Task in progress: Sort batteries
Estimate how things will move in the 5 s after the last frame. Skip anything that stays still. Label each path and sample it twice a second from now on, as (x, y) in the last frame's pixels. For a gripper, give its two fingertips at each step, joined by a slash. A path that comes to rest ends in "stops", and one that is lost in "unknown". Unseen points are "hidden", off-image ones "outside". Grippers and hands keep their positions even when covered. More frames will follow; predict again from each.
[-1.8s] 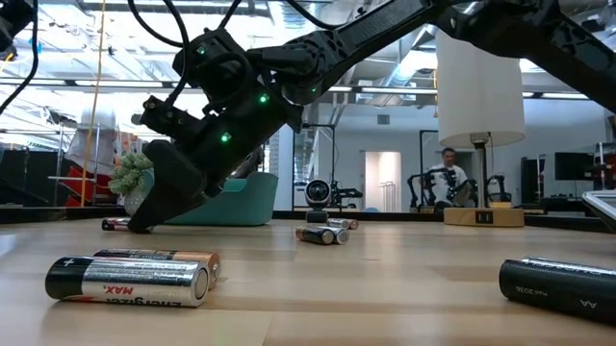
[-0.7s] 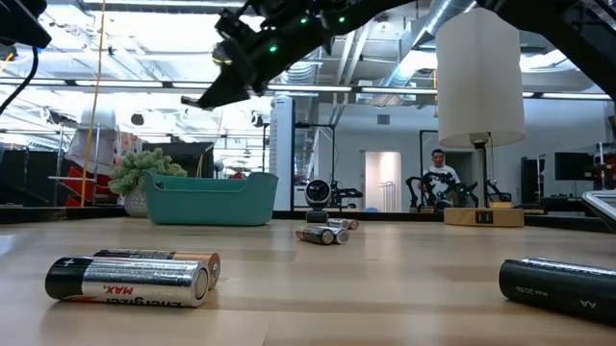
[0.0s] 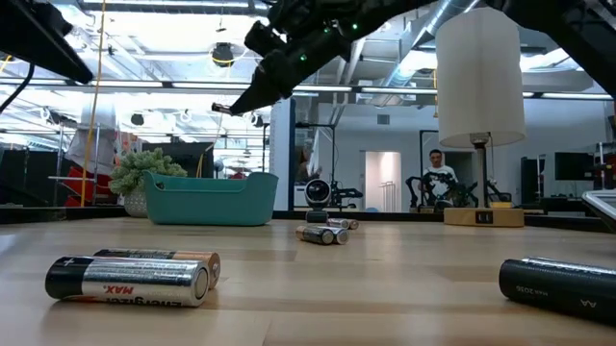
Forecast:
robot's left gripper: (91, 78)/(72, 68) (134, 93)/(126, 92) (168, 106)/(169, 108) (229, 113)/(229, 114) (261, 145)/(251, 144) (272, 171)/(259, 168) (242, 143)/(217, 130) (218, 62)/(187, 32) (204, 55)/outside (172, 127)/(117, 94) (173, 166)/(124, 153)
robot's right gripper: (230, 108)/(230, 108) (231, 120)/(233, 122) (263, 46)/(266, 53) (305, 30)/(307, 40) (363, 57)/(364, 71) (357, 68)/(354, 82) (333, 79)/(330, 93) (335, 66)/(330, 83) (335, 57)/(329, 76) (340, 42)/(331, 63) (339, 38)/(330, 60)

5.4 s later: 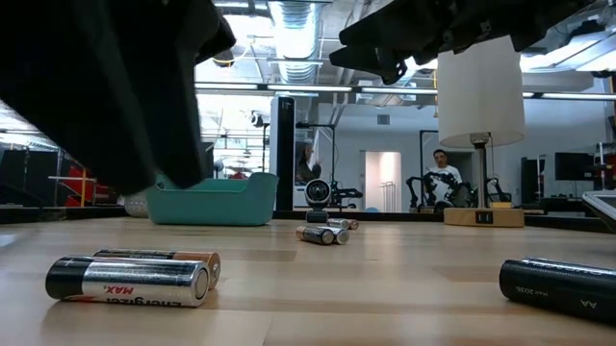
silver Energizer battery: (127, 282) (69, 293) (60, 291) (52, 290) (54, 286) (62, 284) (102, 258) (192, 134) (215, 114) (227, 114) (229, 138)
black and copper battery: (155, 269) (155, 269) (155, 269) (155, 269) (155, 269) (155, 269) (207, 254) (246, 242) (266, 236) (277, 233) (278, 233)
robot's left gripper: (194, 182)/(146, 187) (159, 249)/(100, 275) (117, 284)/(32, 325) (92, 308)/(31, 342) (95, 310)/(70, 325) (121, 295)/(100, 309) (150, 265)/(133, 276) (217, 138)/(212, 144) (252, 96)/(252, 101) (234, 115)/(234, 117) (238, 143)/(238, 143)
robot's right gripper: (339, 38)/(330, 60) (339, 39)/(330, 60) (339, 39)/(330, 60) (339, 39)/(330, 61) (339, 40)/(331, 61) (339, 40)/(331, 61) (339, 40)/(331, 61) (339, 40)/(331, 61) (339, 42)/(331, 63) (329, 60)/(325, 73) (318, 75)/(323, 79)

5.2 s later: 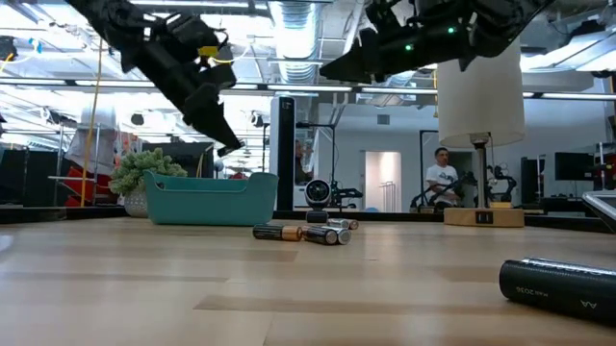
black and copper battery: (278, 233) (278, 233) (278, 233) (278, 233) (278, 233) (278, 233) (279, 233) (265, 226) (183, 103) (136, 28) hidden
silver Energizer battery: (331, 235) (333, 235) (345, 234) (359, 234) (373, 233) (388, 233) (402, 232) (411, 232) (421, 231) (430, 230) (439, 230)
black and copper battery: (319, 235) (320, 235) (321, 235) (321, 235) (321, 235) (321, 235) (324, 235) (330, 235) stops
robot's left gripper: (238, 148)/(238, 148) (242, 170)/(242, 168) (237, 114)/(236, 108) (194, 64)/(194, 54) (174, 51)/(170, 39) (173, 49)/(168, 37) (173, 49)/(168, 37) (174, 48)/(168, 37) (174, 48)/(168, 37) (175, 44)/(169, 32) (174, 41)/(167, 28)
robot's right gripper: (318, 72)/(325, 75) (311, 101)/(318, 107) (297, 120)/(300, 128) (266, 178)/(274, 185) (246, 238)/(264, 235) (261, 247)/(276, 242) (270, 248)/(275, 246) (245, 225)/(249, 224) (155, 92)/(161, 96) outside outside

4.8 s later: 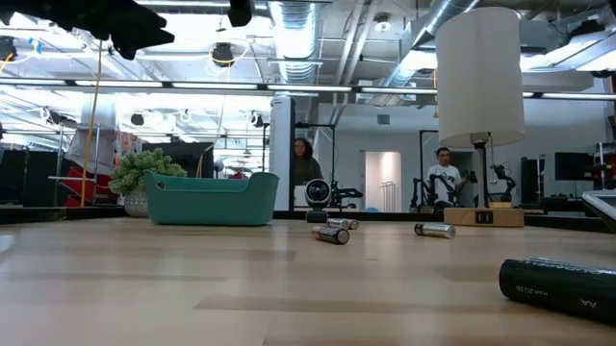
silver Energizer battery: (435, 230) (444, 229) (453, 229) (462, 229) (469, 229) (476, 229) (477, 229) stops
robot's left gripper: (174, 41)/(167, 28) (175, 40)/(168, 27) (175, 40)/(168, 27) (175, 40)/(168, 27) (174, 42)/(167, 29) (174, 42)/(167, 30) (176, 44)/(170, 32) (210, 81)/(204, 72) (269, 118)/(263, 112) (341, 125)/(338, 120) (388, 170)/(382, 170)
robot's right gripper: outside outside outside outside outside (8, 21)/(52, 48) (217, 65)/(233, 79) (334, 69)/(343, 79) (381, 84)/(389, 93) (418, 77)/(424, 88) (424, 71)/(428, 82)

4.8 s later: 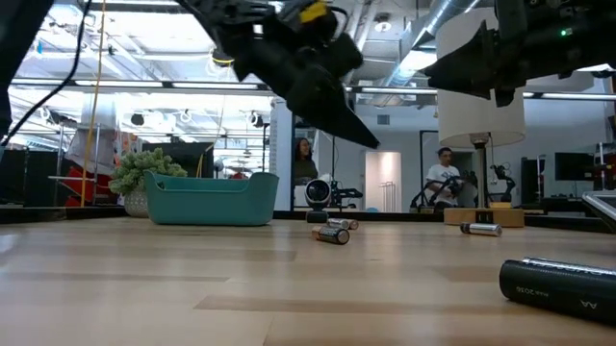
silver Energizer battery: (481, 229) (481, 229) (481, 229) (481, 229) (481, 229) (481, 229) (481, 229) (480, 229) (481, 218) (482, 205) (468, 181)
robot's left gripper: (377, 146)/(374, 145) (406, 175)/(398, 180) (437, 160)/(432, 167) (470, 198)/(467, 207) (478, 186)/(479, 195) (476, 184)/(478, 192) (476, 188)/(478, 193) (480, 233)/(481, 239) (471, 246)/(471, 248) (481, 237)/(482, 238) (482, 184)/(482, 184)
robot's right gripper: (424, 72)/(428, 83) (424, 70)/(428, 82) (423, 61)/(428, 73) (425, 58)/(429, 70) (426, 45)/(431, 59) outside/(449, 8) outside/(449, 11) outside/(447, 12) outside/(447, 13) outside/(447, 11) outside/(448, 6)

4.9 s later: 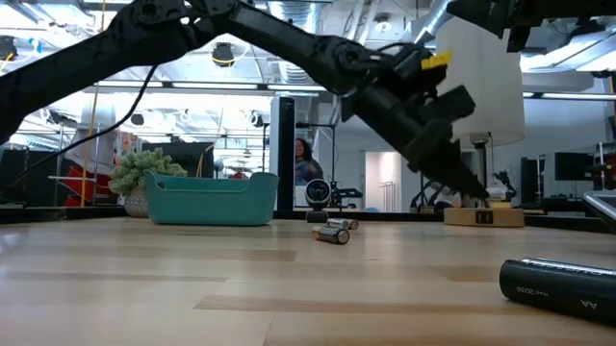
silver Energizer battery: (483, 194) (407, 130) (261, 119) hidden hidden hidden hidden hidden hidden hidden hidden
robot's left gripper: (484, 194)/(485, 194) (409, 135)/(410, 134) (262, 119)/(264, 119) (222, 148)/(230, 150) (223, 93)/(227, 89) (188, 68)/(187, 60) (184, 63)/(183, 55) stops
robot's right gripper: outside/(448, 6) outside/(448, 6) outside/(448, 7) (439, 1)/(442, 21) (383, 41)/(391, 57) (303, 110)/(318, 123) (302, 196)/(325, 198) (308, 203)/(331, 203) stops

